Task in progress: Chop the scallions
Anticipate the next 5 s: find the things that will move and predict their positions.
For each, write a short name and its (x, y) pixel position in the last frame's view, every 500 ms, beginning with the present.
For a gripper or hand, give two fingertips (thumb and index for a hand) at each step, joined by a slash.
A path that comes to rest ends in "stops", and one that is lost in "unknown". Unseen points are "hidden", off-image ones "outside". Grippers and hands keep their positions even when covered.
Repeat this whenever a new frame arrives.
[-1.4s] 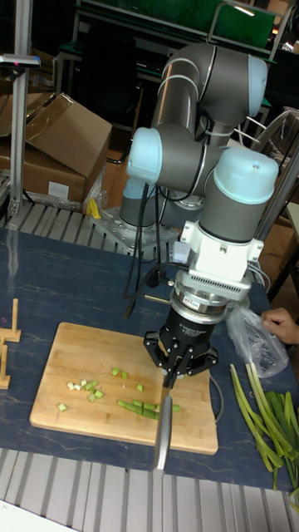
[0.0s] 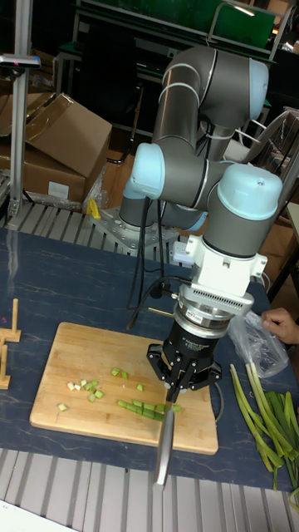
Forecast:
steel cleaver: (168, 418) (168, 418) (168, 419) (168, 418) (169, 415) (170, 413) (176, 407) (185, 402) (185, 405) (185, 409) (184, 413)
dark green scallion stalk: (144, 411) (144, 412) (143, 412) (143, 413) (143, 415) (142, 416) stops
black two-finger gripper: (168, 401)/(173, 403) (168, 401)/(173, 403) (167, 401)/(172, 403) (167, 400)/(172, 402) (168, 398)/(173, 399) (169, 395)/(175, 397) (175, 389)/(180, 391) (182, 385)/(187, 385) (182, 389)/(187, 390) (182, 393)/(187, 394) (181, 398)/(186, 398)

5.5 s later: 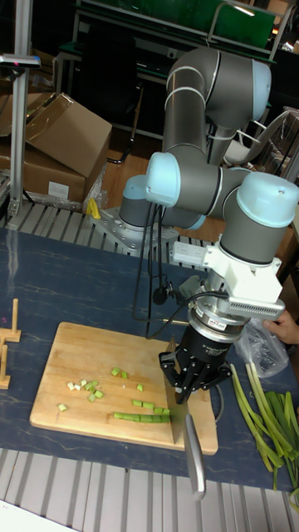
steel cleaver: (181, 418) (178, 407) (175, 397) (169, 387) (151, 379) (136, 373) (130, 371) (124, 369) (118, 368) (114, 368) (106, 374)
black two-finger gripper: (178, 403)/(183, 403) (175, 393)/(180, 393) (172, 383)/(177, 383) (166, 373)/(171, 374) (149, 367)/(154, 367) (135, 362)/(140, 361) (128, 361)/(133, 361) (122, 360)/(127, 360) (116, 360)/(121, 360) (112, 360)/(118, 360) (104, 366)/(109, 366)
human hand on the left: outside outside outside outside outside outside outside outside (106, 330)/(97, 339) (156, 361)/(137, 367) outside

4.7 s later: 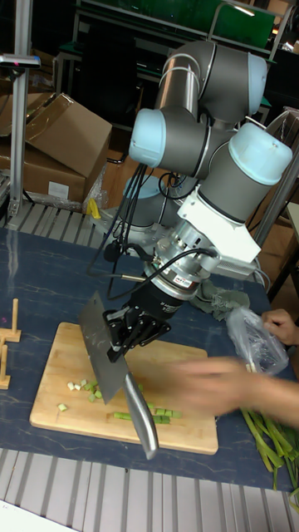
steel cleaver: (114, 368) (101, 378) (89, 389) (83, 396) (84, 399) (86, 401) (104, 398) (85, 372) (55, 340) (31, 317) (36, 321)
small pale scallion piece: (62, 407) (62, 407) (62, 407) (62, 407) hidden hidden (78, 408) stops
black two-finger gripper: (112, 360)/(117, 360) (99, 370)/(105, 370) (87, 381)/(92, 380) (80, 388)/(86, 387) (82, 391)/(87, 391) (83, 394)/(88, 394) (103, 388)/(108, 388) (84, 361)/(89, 362) (54, 330)/(59, 331) (32, 306)/(36, 308) (36, 310)/(40, 313)

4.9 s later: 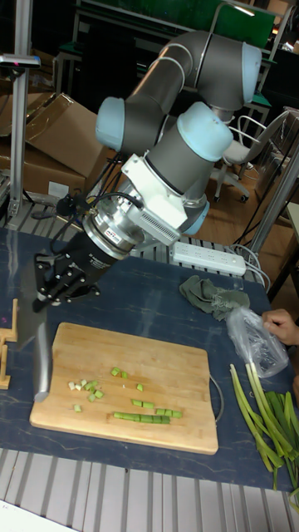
steel cleaver: (35, 321) (40, 323) (44, 326) (38, 327) (25, 326) (12, 325) (4, 329) (1, 336) hidden hidden hidden
black two-finger gripper: (35, 310)/(39, 312) (40, 312)/(44, 314) (45, 314)/(49, 317) (38, 315)/(43, 317) (25, 314)/(29, 316) (11, 313)/(16, 316) (3, 322)/(7, 324) (0, 335)/(2, 337) (0, 343)/(1, 345) (0, 350)/(1, 352) (0, 350)/(5, 352)
human hand on the right: (265, 325)/(267, 321) (265, 325)/(267, 321) (265, 325)/(267, 321) (266, 324)/(268, 322) (267, 324)/(269, 324) (268, 323)/(270, 327) outside outside outside (263, 326)/(262, 323) (263, 326)/(262, 323)

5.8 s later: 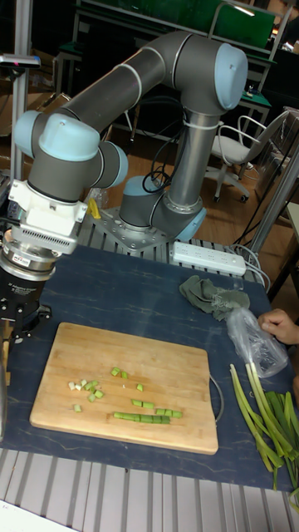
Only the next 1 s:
steel cleaver: (1, 373) (1, 369) (1, 363)
black two-finger gripper: (0, 351)/(11, 353) (7, 335)/(22, 337) (16, 315)/(36, 317)

